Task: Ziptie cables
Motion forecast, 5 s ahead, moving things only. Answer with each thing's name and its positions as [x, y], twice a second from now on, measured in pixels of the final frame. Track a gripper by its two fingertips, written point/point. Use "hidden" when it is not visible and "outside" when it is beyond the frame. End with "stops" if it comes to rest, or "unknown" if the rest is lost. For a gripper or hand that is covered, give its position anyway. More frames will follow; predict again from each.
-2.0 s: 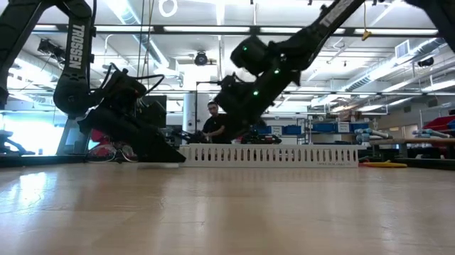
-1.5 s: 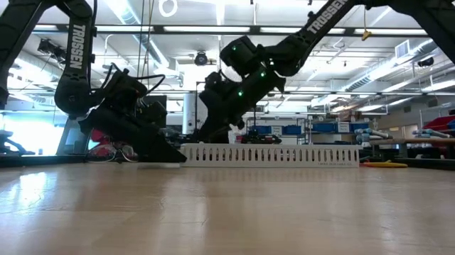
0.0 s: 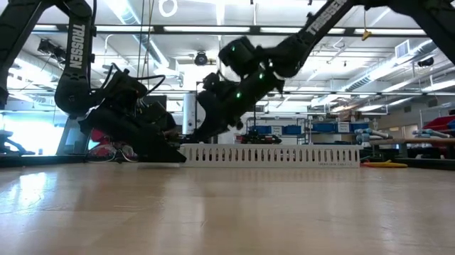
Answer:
robot's left gripper: [183, 161]/[185, 162] [183, 162]/[184, 162] [183, 162]/[185, 162] [183, 164]/[185, 161] [170, 119]/[171, 112] [153, 101]/[152, 91] [130, 80]/[130, 69] [129, 84]/[125, 73] [126, 77]/[123, 68] [129, 80]/[123, 71] [129, 75]/[117, 63]
robot's right gripper: [193, 139]/[193, 139] [201, 150]/[201, 150] [194, 114]/[194, 114] [199, 110]/[199, 110] [257, 117]/[257, 117] [287, 113]/[287, 113] [287, 114]/[287, 114] stops

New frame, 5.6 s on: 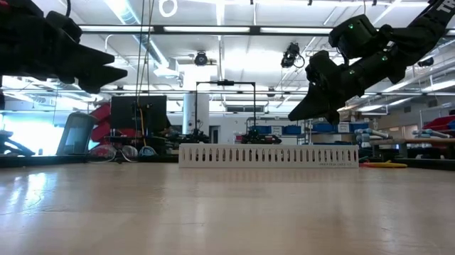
robot's right gripper: [289, 116]/[289, 116] [286, 109]/[286, 109] [315, 89]/[315, 89] [342, 87]/[342, 87] [362, 63]/[362, 63] [357, 71]/[357, 71] [355, 74]/[355, 74] [354, 69]/[354, 69] stops

